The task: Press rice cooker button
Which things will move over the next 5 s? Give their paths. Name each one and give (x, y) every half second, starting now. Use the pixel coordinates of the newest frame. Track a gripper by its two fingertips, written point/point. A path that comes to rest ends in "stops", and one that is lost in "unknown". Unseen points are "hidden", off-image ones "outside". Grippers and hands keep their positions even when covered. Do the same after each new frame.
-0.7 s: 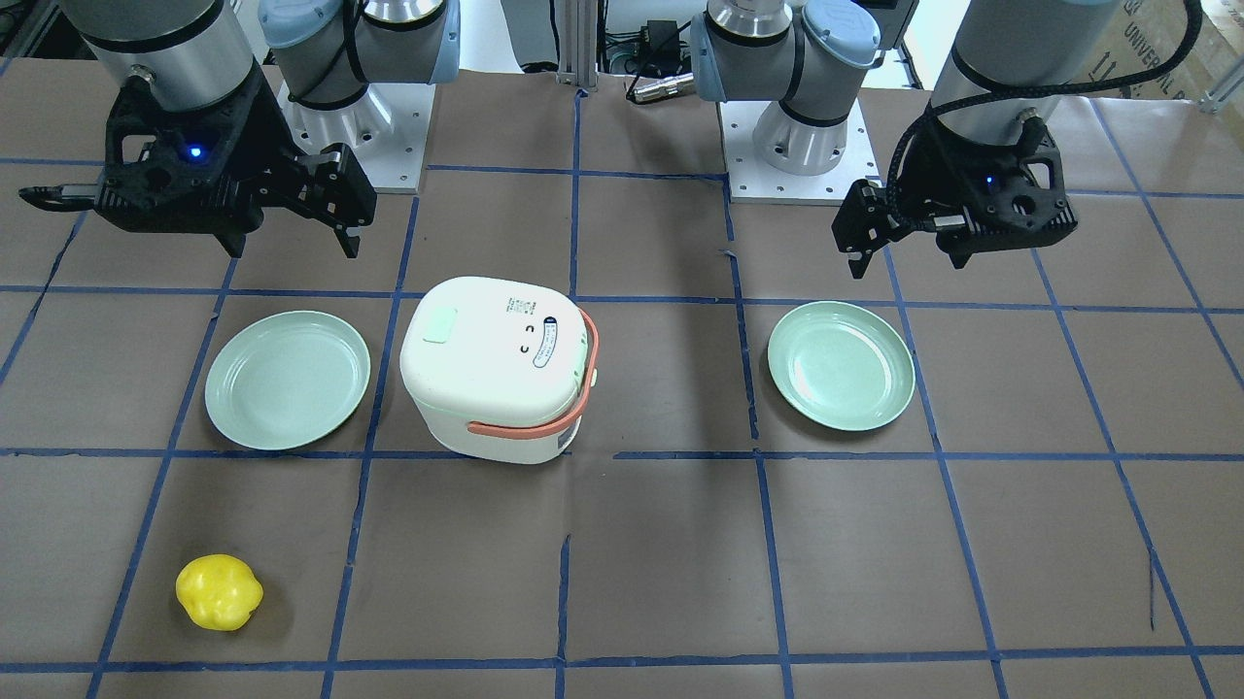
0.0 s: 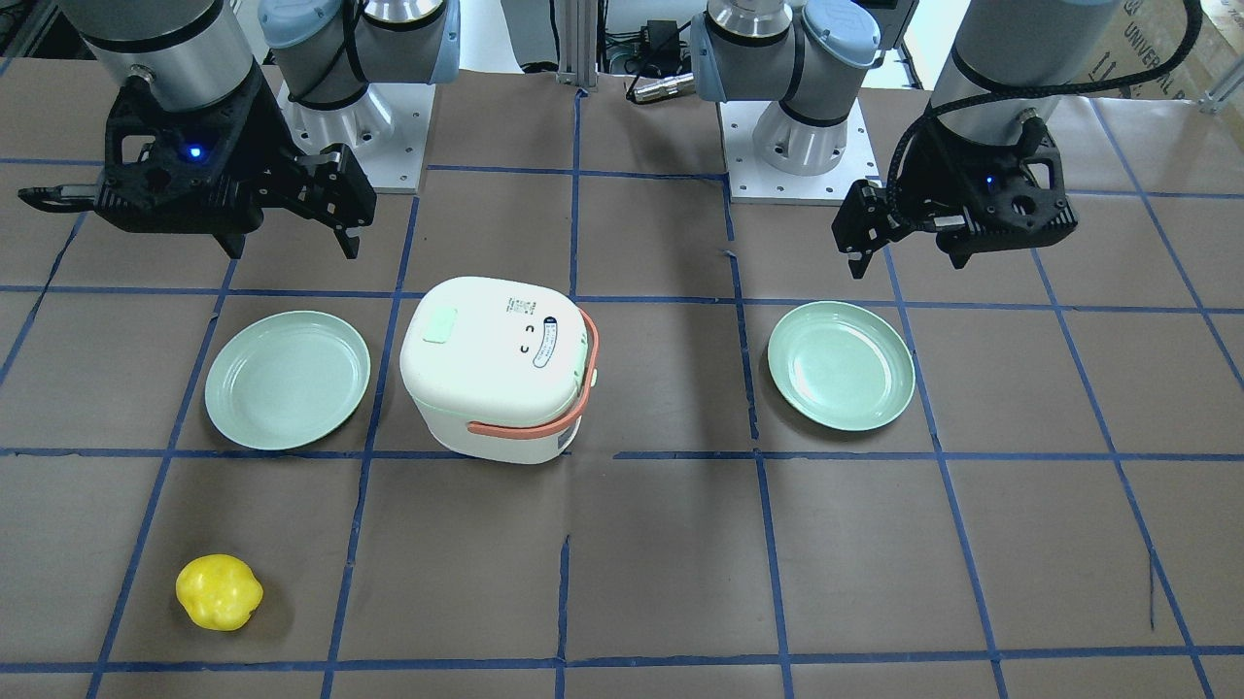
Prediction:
robot's right gripper: (374, 233)/(277, 228) (375, 233)/(278, 228) (376, 232)/(279, 228) (377, 232)/(285, 227) (393, 236)/(353, 232) (440, 260)/(439, 260) (458, 281)/(458, 281) stops

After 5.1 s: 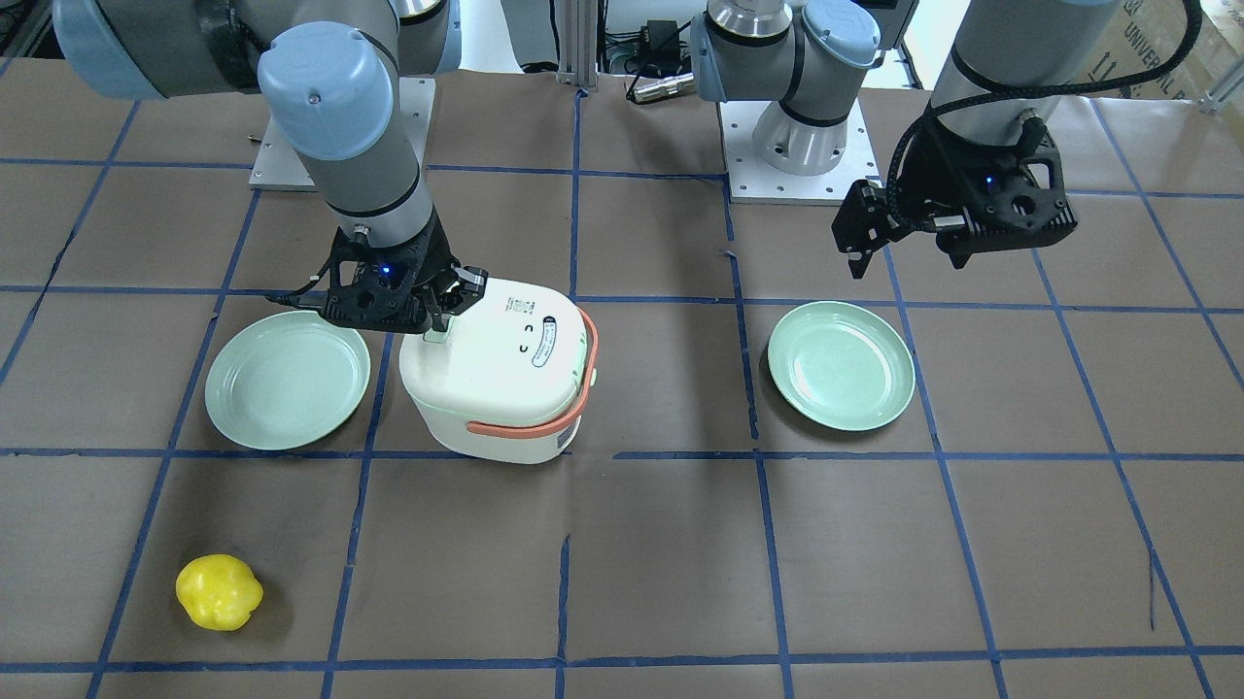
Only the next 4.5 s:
robot's right gripper: (461, 290)/(460, 290) (461, 290)/(460, 290) (449, 285)/(443, 284) (374, 259)/(338, 254) (372, 236)/(294, 231) (363, 224)/(265, 219) (366, 229)/(269, 224) (375, 231)/(280, 227) stops

